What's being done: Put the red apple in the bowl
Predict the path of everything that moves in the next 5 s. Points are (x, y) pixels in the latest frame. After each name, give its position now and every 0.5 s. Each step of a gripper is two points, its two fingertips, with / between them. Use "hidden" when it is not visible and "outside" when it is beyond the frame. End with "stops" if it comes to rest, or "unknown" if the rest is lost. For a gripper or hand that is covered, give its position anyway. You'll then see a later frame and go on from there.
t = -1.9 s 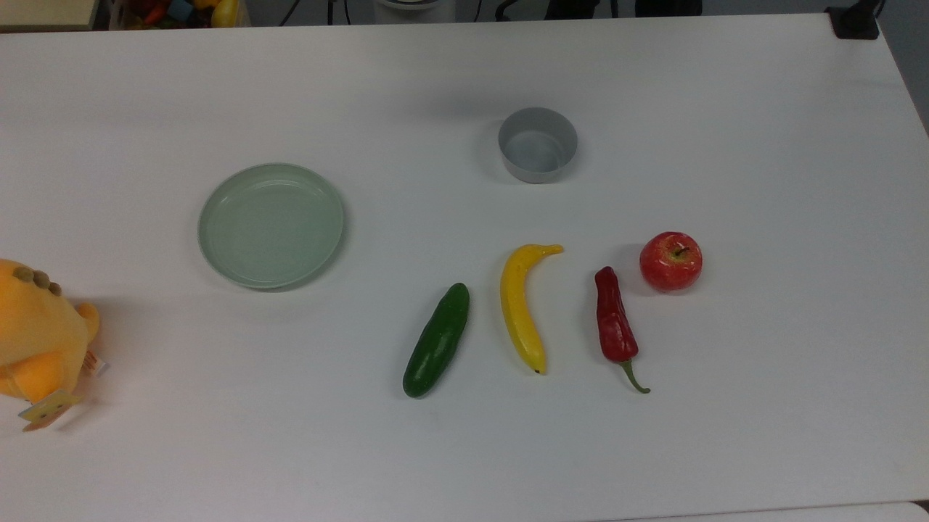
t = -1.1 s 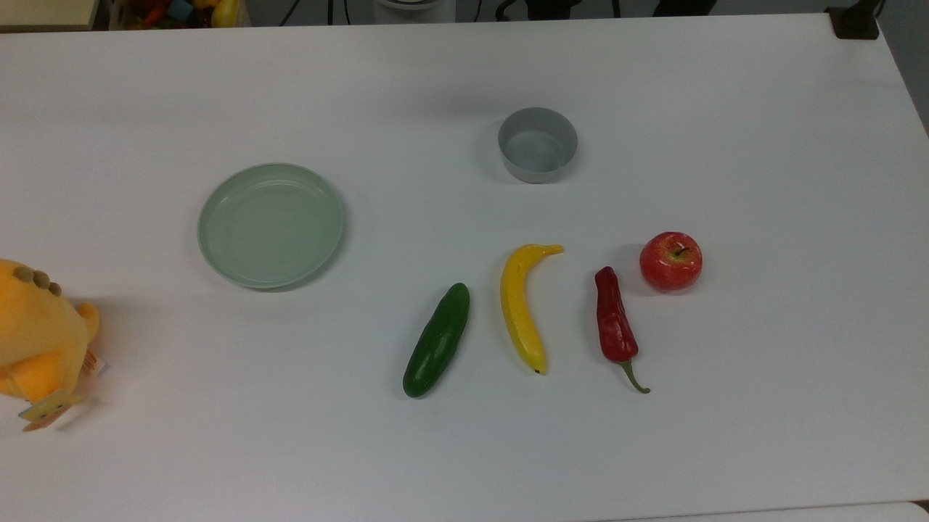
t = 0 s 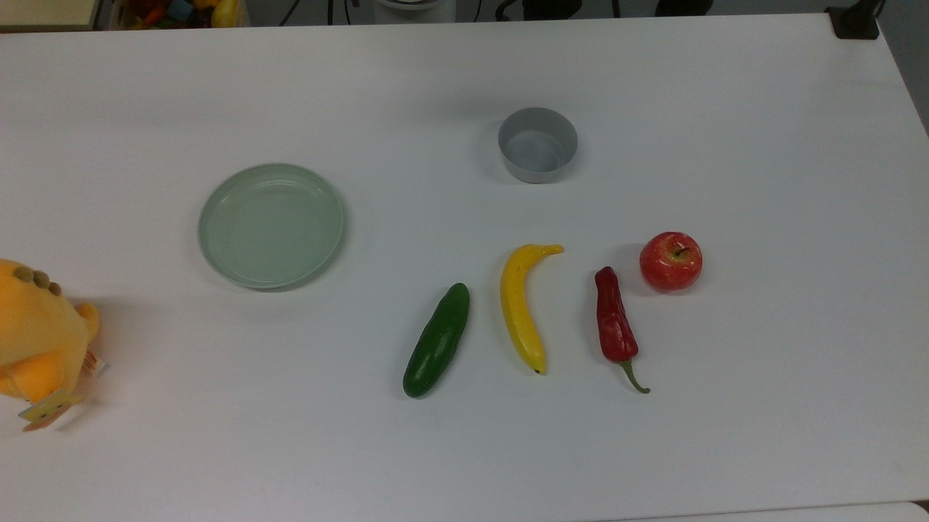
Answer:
red apple: (671, 261) (671, 261) (671, 261) (671, 261) (671, 261) (671, 261) (671, 261) (671, 261) (673, 262) (675, 261) (670, 218)
gripper: (360, 1)/outside outside (528, 57)/(616, 47) (619, 150)/(702, 142) (647, 211)/(722, 205) (651, 241)/(721, 238) (648, 251)/(715, 249) (644, 258)/(708, 256) (646, 262)/(699, 260) (650, 263)/(700, 260) (643, 221)/(701, 223)

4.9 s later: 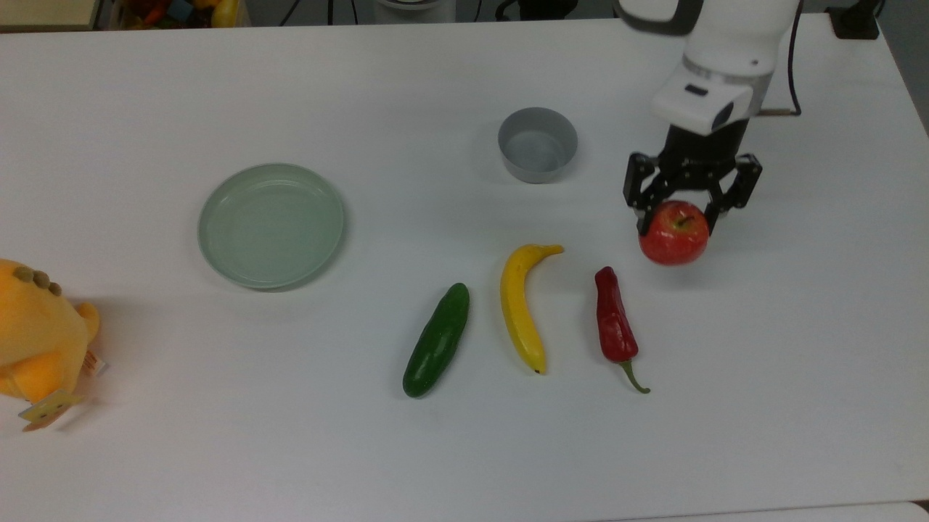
red apple: (674, 232) (645, 114) (590, 63) (541, 40) (530, 79) (536, 124) (544, 140) stops
gripper: (646, 232)/(702, 233) (615, 116)/(680, 119) (561, 34)/(623, 30) (512, 43)/(567, 32) (502, 79)/(551, 69) (512, 128)/(560, 118) (522, 144)/(568, 135) (516, 143)/(574, 131) (508, 114)/(573, 106) (458, 20)/(534, 24) outside

